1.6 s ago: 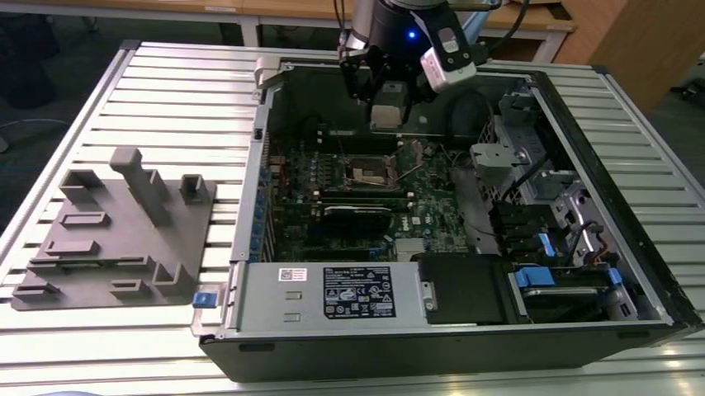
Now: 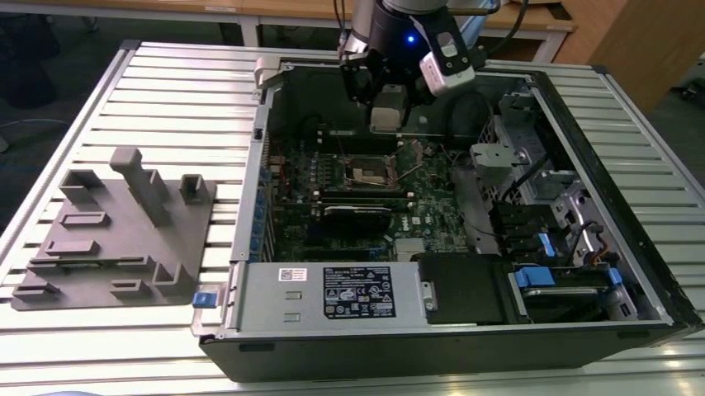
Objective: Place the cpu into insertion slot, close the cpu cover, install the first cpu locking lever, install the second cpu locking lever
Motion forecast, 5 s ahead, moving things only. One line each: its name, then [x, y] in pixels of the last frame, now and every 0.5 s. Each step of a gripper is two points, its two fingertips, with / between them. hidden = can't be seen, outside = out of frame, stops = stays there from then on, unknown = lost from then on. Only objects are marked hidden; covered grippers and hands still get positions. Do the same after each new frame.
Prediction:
silver CPU chip: [384, 120] [384, 124] [384, 128] [382, 132] [382, 134] [381, 137] stops
gripper: [400, 131]/[370, 131] [400, 135]/[370, 134] [399, 139]/[370, 139] [398, 143]/[369, 143] [398, 144]/[369, 143] [397, 146]/[369, 146] stops

